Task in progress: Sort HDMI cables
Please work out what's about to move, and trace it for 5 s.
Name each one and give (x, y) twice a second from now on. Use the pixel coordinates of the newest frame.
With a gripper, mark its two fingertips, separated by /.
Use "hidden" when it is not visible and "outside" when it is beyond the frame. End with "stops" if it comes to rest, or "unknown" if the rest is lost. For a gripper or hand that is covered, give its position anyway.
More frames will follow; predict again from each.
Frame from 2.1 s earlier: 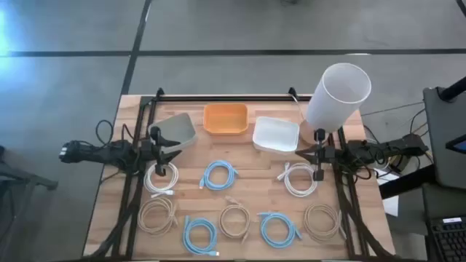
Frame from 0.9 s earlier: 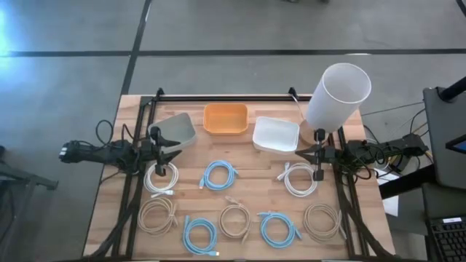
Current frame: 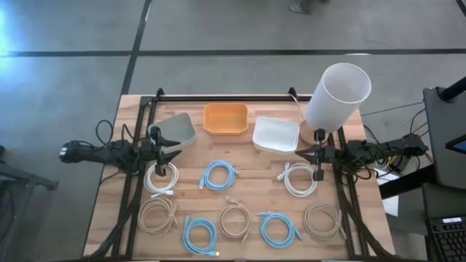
robot's right gripper: (295, 153)/(295, 153) (295, 153)/(295, 153) (295, 153)/(295, 153) (295, 153)/(295, 153) (295, 153)/(295, 153) (295, 153)/(295, 153) (295, 153)/(295, 153) (297, 152)/(297, 152) (299, 145)/(299, 145) (296, 140)/(296, 140) (283, 142)/(283, 139)

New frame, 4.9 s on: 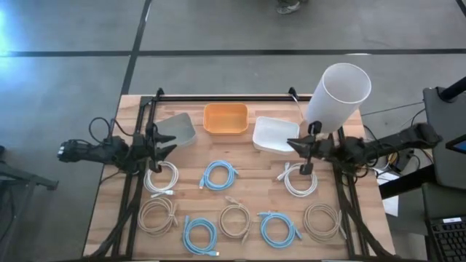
coiled blue cable: (218, 175) (218, 175) (218, 175) (218, 175) (219, 175) (219, 170) (217, 164) (203, 146) (185, 125) (177, 123) (176, 124)
robot's left gripper: (178, 138)/(179, 146) (185, 140)/(186, 148) (203, 148)/(205, 156) (215, 158)/(217, 166) (215, 160)/(218, 167) (215, 160)/(217, 164) (217, 157)/(217, 157) (198, 133)/(198, 133) (175, 116)/(175, 116) (167, 114)/(168, 114) (171, 116)/(171, 117)
robot's right gripper: (286, 141)/(287, 140) (266, 149)/(267, 142) (260, 151)/(261, 143) (264, 154)/(265, 148) (260, 157)/(262, 151) stops

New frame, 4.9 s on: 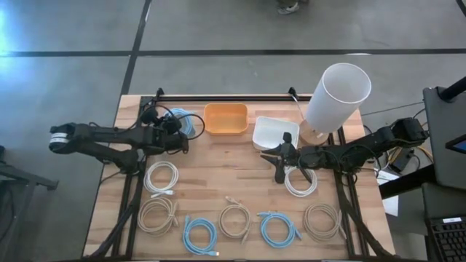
robot's left gripper: (169, 115)/(169, 115) (163, 120)/(164, 120) (159, 117)/(159, 117) (163, 120)/(163, 121) (163, 124)/(166, 126) (164, 120)/(170, 124) (179, 122)/(184, 128) (207, 154)/(209, 161) (209, 185)/(208, 193) (200, 215)/(199, 223) (202, 218)/(201, 226)

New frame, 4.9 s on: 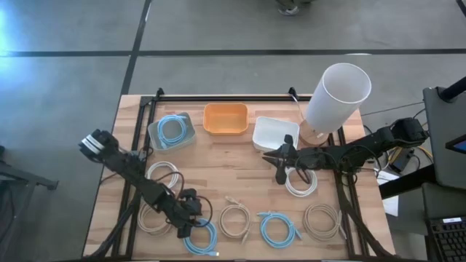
coiled blue cable: (199, 237) (199, 231) (200, 206) (194, 164) (177, 125) (174, 124) (173, 130) stops
robot's left gripper: (201, 217)/(200, 225) (201, 215)/(201, 218) (201, 191)/(201, 191) (189, 150)/(189, 150) (167, 114)/(168, 114) (163, 114)/(164, 114) (161, 123)/(161, 123) (160, 119)/(165, 122) (173, 115)/(179, 118) (206, 133)/(208, 139) (209, 138)/(211, 143)
robot's right gripper: (262, 157)/(263, 155) (264, 159)/(265, 156) (265, 159)/(266, 156) (260, 158)/(260, 155) (256, 156)/(257, 153) (257, 157)/(257, 154) (257, 157)/(257, 154) (257, 157)/(257, 154) (257, 159)/(257, 155) (255, 175)/(255, 168) (269, 209)/(268, 203)

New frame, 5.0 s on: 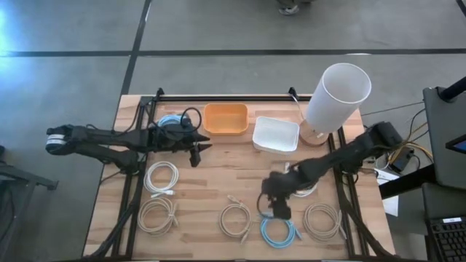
coiled blue cable: (278, 229) (278, 229) (275, 228) (266, 200) (258, 172) (252, 150) (254, 148) (253, 149) stops
robot's left gripper: (209, 138)/(211, 143) (209, 139)/(210, 145) (209, 139)/(211, 145) (209, 139)/(211, 144) (215, 137)/(217, 142) (229, 144)/(231, 149) (239, 149)/(240, 154) (237, 150)/(238, 154) (235, 148)/(236, 152) (235, 150)/(236, 155) (235, 152)/(236, 158)
robot's right gripper: (269, 209)/(268, 203) (277, 222)/(277, 215) (269, 218)/(270, 212) (272, 211)/(273, 210) (261, 159)/(262, 158) (259, 139)/(261, 137) (259, 137)/(261, 136) (259, 138)/(260, 136) stops

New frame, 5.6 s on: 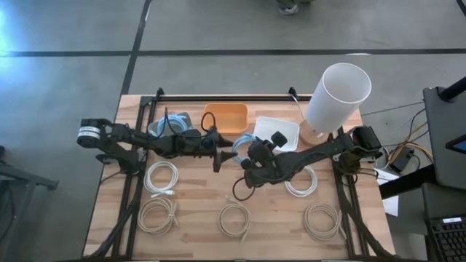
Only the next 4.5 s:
coiled blue cable: (248, 149) (246, 147) (242, 144) (221, 135) (182, 128) (172, 131) (172, 132) stops
robot's left gripper: (235, 143)/(237, 152) (236, 145)/(236, 147) (234, 143)/(234, 144) (216, 134)/(217, 135) (176, 126)/(177, 127) (165, 128)/(166, 130) (174, 135)/(174, 136) (170, 136)/(171, 138) (164, 119)/(168, 127) (171, 113)/(177, 121)
robot's right gripper: (254, 139)/(256, 138) (253, 140)/(255, 138) (251, 143)/(256, 138) (251, 149)/(257, 143) (251, 149)/(257, 143) (251, 149)/(257, 143) (251, 149)/(257, 143) (252, 149)/(258, 143) (252, 149)/(257, 143) (251, 156)/(256, 149)

